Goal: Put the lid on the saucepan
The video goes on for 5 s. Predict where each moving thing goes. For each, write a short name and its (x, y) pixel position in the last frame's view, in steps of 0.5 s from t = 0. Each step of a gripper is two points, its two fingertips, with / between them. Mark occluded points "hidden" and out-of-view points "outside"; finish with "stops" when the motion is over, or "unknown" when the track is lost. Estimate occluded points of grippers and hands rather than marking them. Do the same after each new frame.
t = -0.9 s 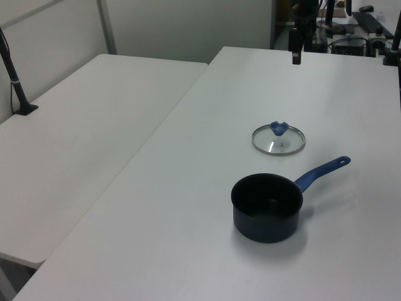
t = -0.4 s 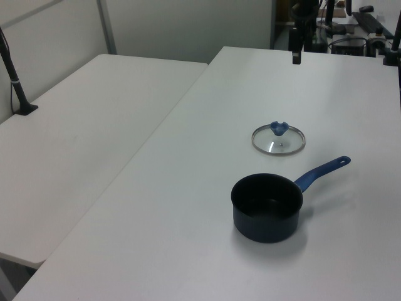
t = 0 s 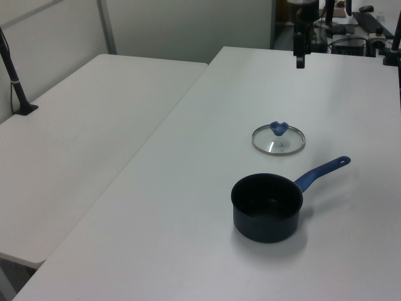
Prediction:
glass lid with blue knob: (279, 138) (279, 138) (279, 138) (279, 138) (278, 137) (270, 127) (262, 145) (269, 179) (267, 189) (267, 194) (267, 194)
gripper: (307, 56)/(301, 69) (296, 89)/(294, 103) (288, 112)/(286, 126) (284, 118)/(282, 132) (282, 126)/(280, 137) (273, 116)/(272, 125) (264, 132)/(264, 144) (272, 165)/(273, 180) (269, 176)/(270, 191) (267, 167)/(268, 190) (274, 113)/(269, 132)

